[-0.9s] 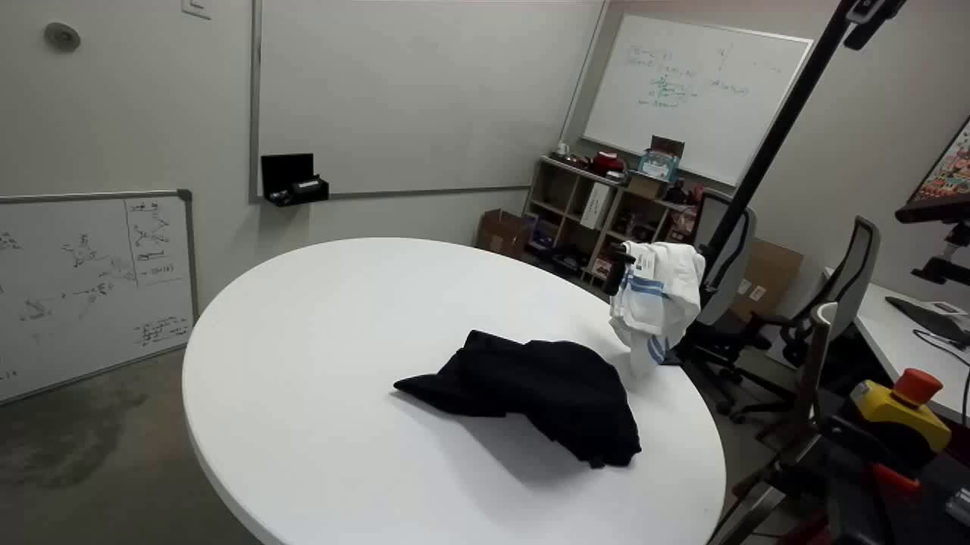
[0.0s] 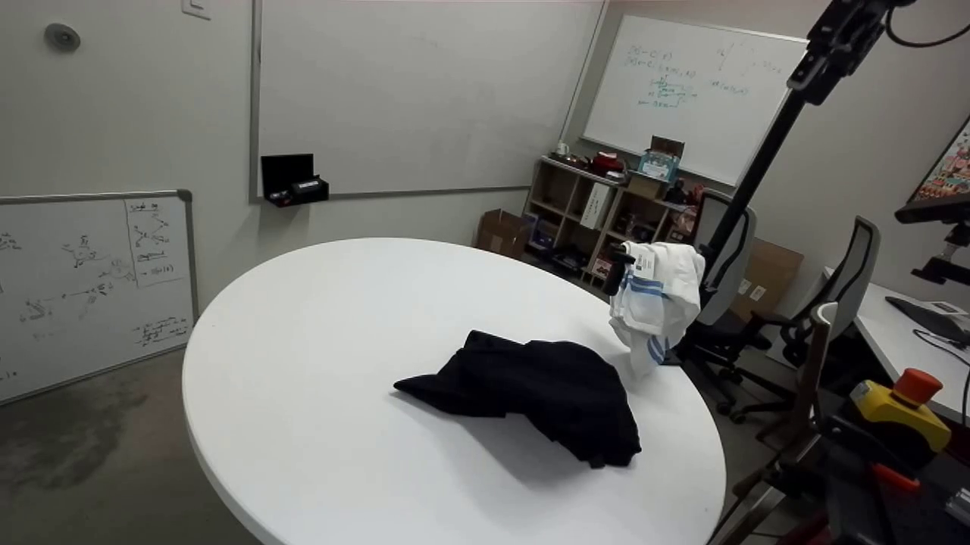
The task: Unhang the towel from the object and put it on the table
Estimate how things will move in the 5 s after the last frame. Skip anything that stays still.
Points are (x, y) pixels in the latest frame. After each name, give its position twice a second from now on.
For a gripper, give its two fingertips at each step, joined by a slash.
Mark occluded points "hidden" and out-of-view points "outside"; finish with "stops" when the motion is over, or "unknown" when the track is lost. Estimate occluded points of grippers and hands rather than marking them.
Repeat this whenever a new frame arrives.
white towel with blue stripes: (656, 300) (656, 300) (657, 300) (657, 300) (658, 300) (662, 298) (665, 283) (667, 232) (669, 154) (677, 155) (687, 232)
gripper: (810, 104)/(792, 93) (759, 190)/(721, 185) (730, 223)/(686, 220) (717, 238)/(672, 236) (702, 248)/(661, 248) (681, 249)/(666, 250) (675, 245)/(672, 245) (672, 174)/(669, 173) (688, 69)/(686, 68) (706, 41)/(706, 38) (703, 118)/(704, 117)

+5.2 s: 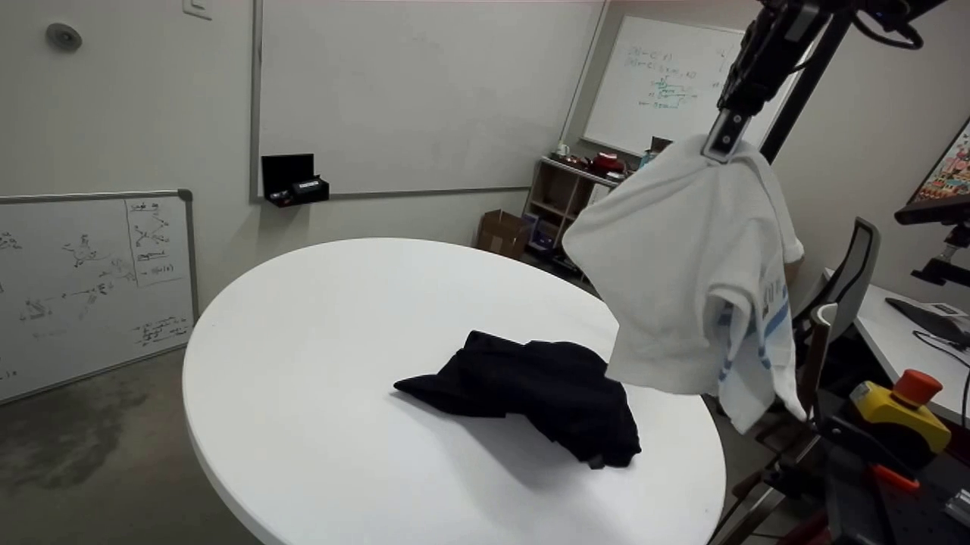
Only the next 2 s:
white towel with blue stripes: (691, 272) (690, 346) (637, 363) (544, 428) (515, 495)
gripper: (709, 161)/(711, 160) (717, 237)/(721, 238) (657, 254)/(660, 256) (603, 268)/(613, 283) (602, 242)/(619, 274)

